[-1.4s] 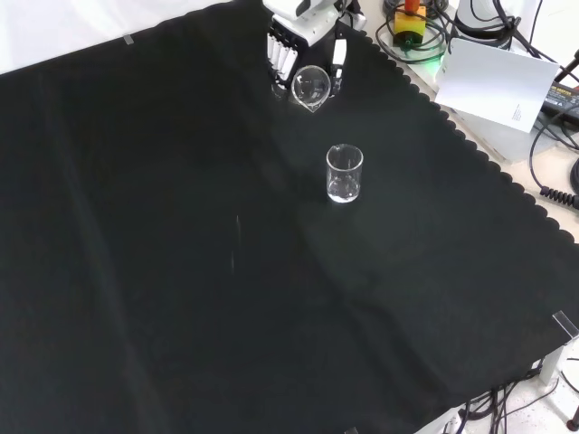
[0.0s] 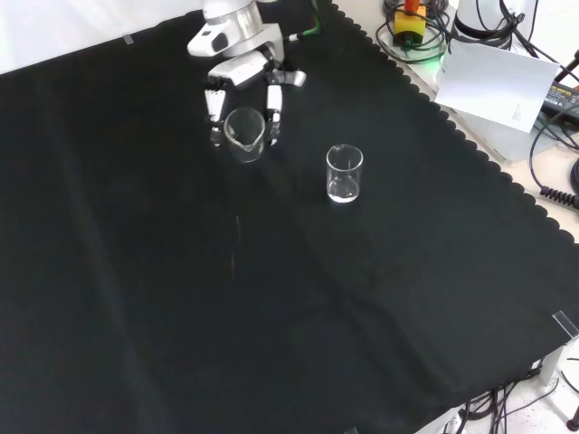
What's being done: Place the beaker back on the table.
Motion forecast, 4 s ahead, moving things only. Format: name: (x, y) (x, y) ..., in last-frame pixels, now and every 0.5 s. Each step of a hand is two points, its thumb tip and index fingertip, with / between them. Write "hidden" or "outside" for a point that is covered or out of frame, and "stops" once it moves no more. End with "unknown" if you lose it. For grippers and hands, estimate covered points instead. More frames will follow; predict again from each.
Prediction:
clear glass beaker: (245, 136) (232, 155) (220, 174) (217, 184) stops
robot hand: (272, 142)/(216, 141) (258, 160)/(204, 160) (244, 178)/(191, 179) (240, 188)/(188, 190) (243, 189)/(191, 191) (246, 188)/(193, 190) (249, 184)/(193, 186) (245, 166)/(183, 164) (241, 148)/(173, 142)

